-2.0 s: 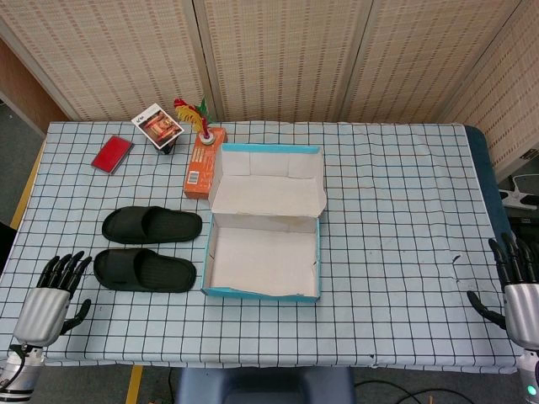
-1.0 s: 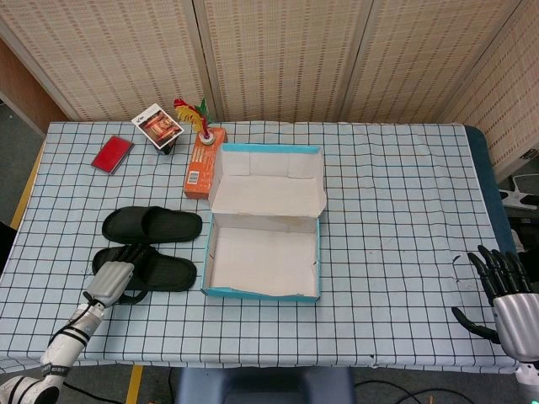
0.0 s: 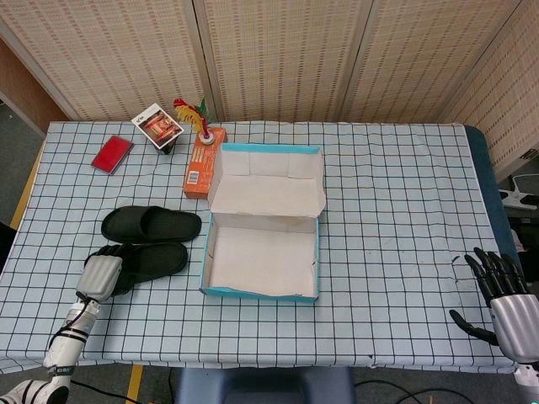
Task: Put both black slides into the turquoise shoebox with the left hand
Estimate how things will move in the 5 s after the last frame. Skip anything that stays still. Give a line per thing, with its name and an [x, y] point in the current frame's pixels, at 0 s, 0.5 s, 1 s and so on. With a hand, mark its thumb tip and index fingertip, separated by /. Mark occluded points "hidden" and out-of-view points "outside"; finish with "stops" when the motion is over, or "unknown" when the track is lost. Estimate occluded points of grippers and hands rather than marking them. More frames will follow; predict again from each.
black slide: [136, 264] [127, 252] [151, 243] [229, 241] [259, 246] [264, 246] [259, 244] [253, 245] stops
left robot hand: [132, 284]/[135, 247] [125, 275]/[125, 238] [147, 265]/[148, 227] [218, 264]/[230, 225] [249, 267]/[263, 227] [255, 265]/[267, 226] [251, 264]/[262, 225] [247, 265]/[257, 227] [249, 268]/[268, 225] [250, 270]/[275, 225] [245, 263]/[270, 217]
right robot hand: [451, 312]/[467, 257] [449, 313]/[463, 257] [445, 315]/[456, 260] [447, 315]/[457, 259] [446, 316]/[457, 258] [446, 316]/[456, 259] stops

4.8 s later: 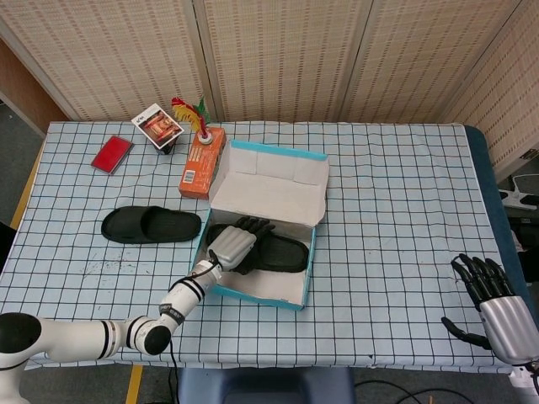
black slide: [151, 225] [151, 225] [151, 225] [151, 225] [151, 225] [150, 225] [147, 224] [142, 211] [140, 201] [175, 218] [222, 248]
left robot hand: [249, 270]/[275, 226] [239, 253]/[263, 204] [177, 240]/[197, 191] [157, 244]/[166, 201] [149, 246]/[156, 204] [144, 245]/[151, 207] [141, 242]/[149, 205] [135, 232]/[139, 193] [133, 225]/[134, 182] [162, 243]/[169, 198] [205, 267]/[224, 226]

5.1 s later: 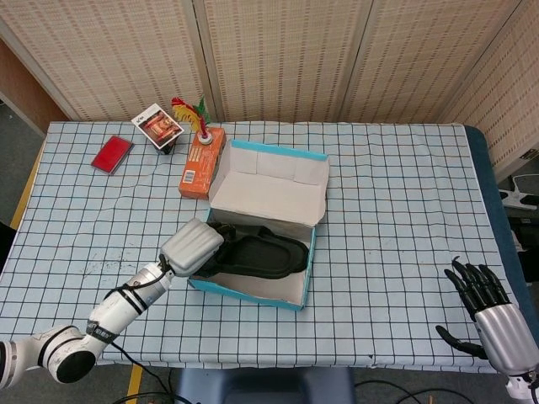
black slide: [231, 254] [237, 266] [243, 282] [251, 280] [238, 279] [238, 284] [245, 283] [242, 286] [241, 284] [239, 279] [238, 278]
left robot hand: [214, 271]/[235, 231] [216, 279]/[236, 244] [224, 286]/[242, 258] [232, 287]/[251, 257] [231, 284]/[242, 255] [232, 286]/[243, 260] [238, 284]/[246, 260] [236, 287]/[242, 264] [231, 285]/[241, 256] [222, 278]/[239, 236] [210, 288]/[234, 246]

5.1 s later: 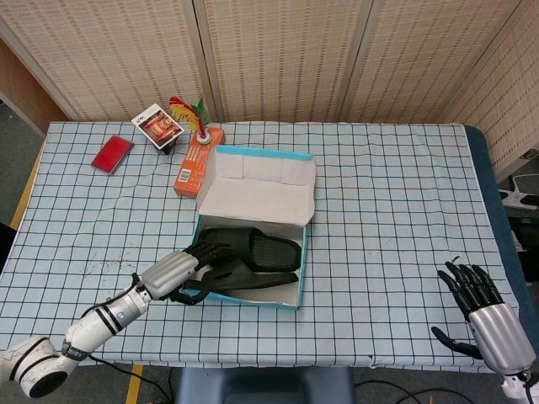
left robot hand: [207, 291]/[233, 250] [198, 312]/[231, 274] [192, 316]/[221, 283] [192, 319]/[218, 287] [193, 319]/[219, 287] [200, 323]/[228, 291] [209, 324]/[240, 292] [214, 322]/[241, 290] [219, 320]/[245, 291] [219, 322]/[245, 294] [217, 320]/[243, 289]

